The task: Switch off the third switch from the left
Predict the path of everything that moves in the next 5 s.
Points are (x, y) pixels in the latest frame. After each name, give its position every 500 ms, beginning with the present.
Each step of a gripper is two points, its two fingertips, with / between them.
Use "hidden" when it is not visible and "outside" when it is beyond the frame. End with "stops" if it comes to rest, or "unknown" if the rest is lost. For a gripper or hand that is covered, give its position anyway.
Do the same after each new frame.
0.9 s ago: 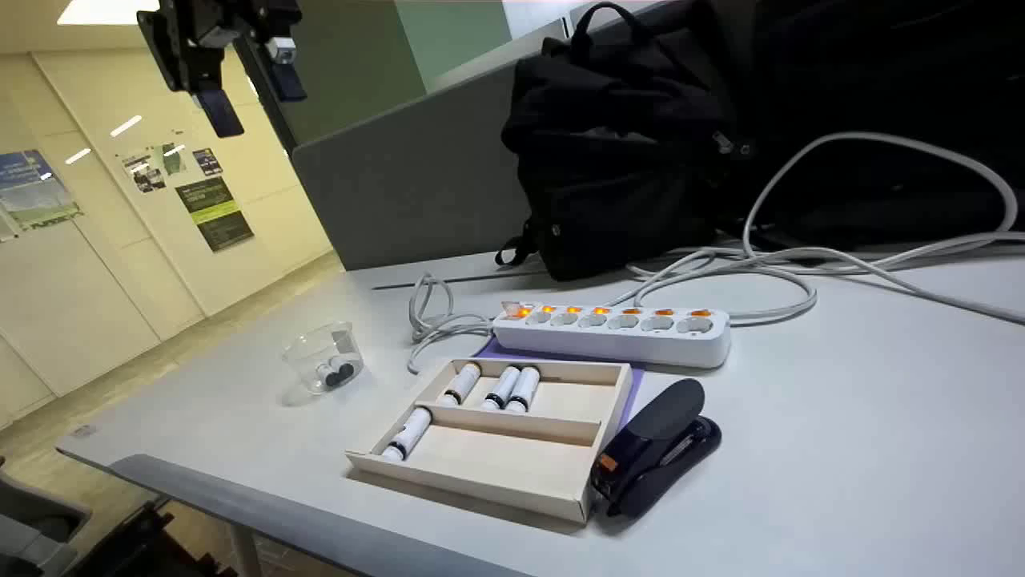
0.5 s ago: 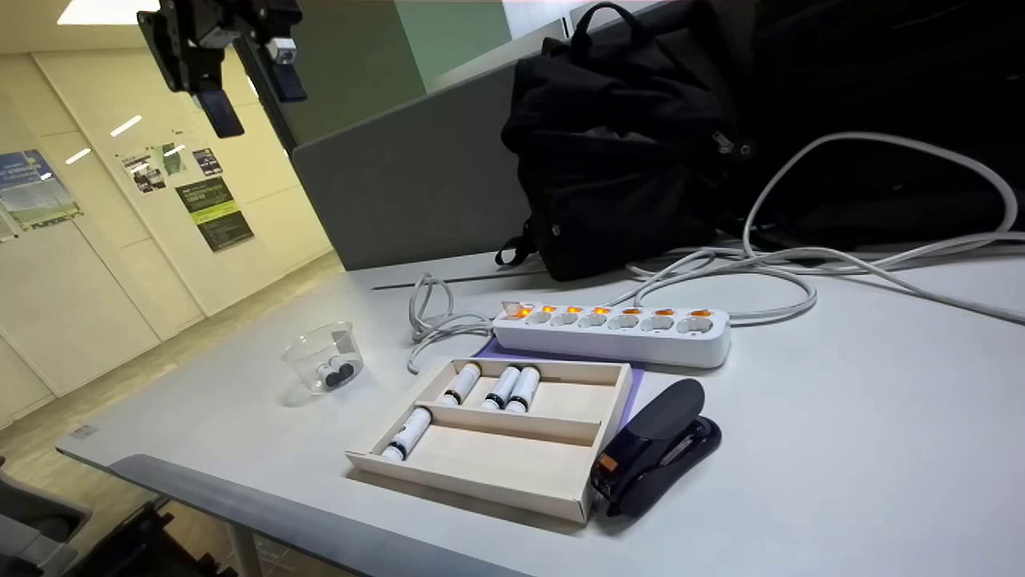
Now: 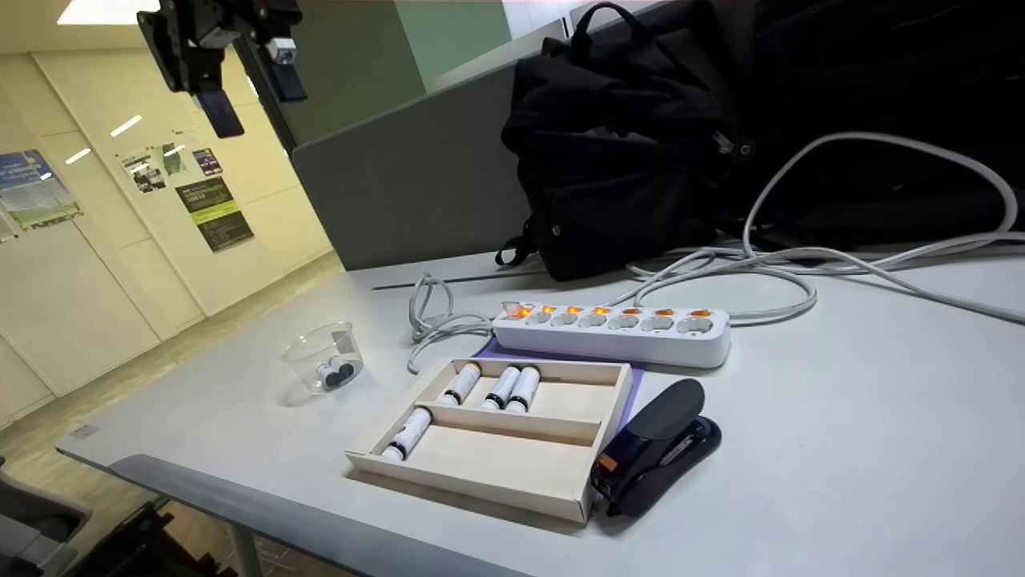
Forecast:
gripper: (292, 103)/(234, 134) (436, 111)/(365, 139) (458, 115)/(386, 142) (574, 127)/(528, 145) (576, 222)/(567, 223) (567, 238)/(567, 238) (581, 279)/(580, 279) (578, 296)/(577, 296) (585, 299)/(584, 299) (581, 306)/(580, 306) (578, 304)/(577, 304)

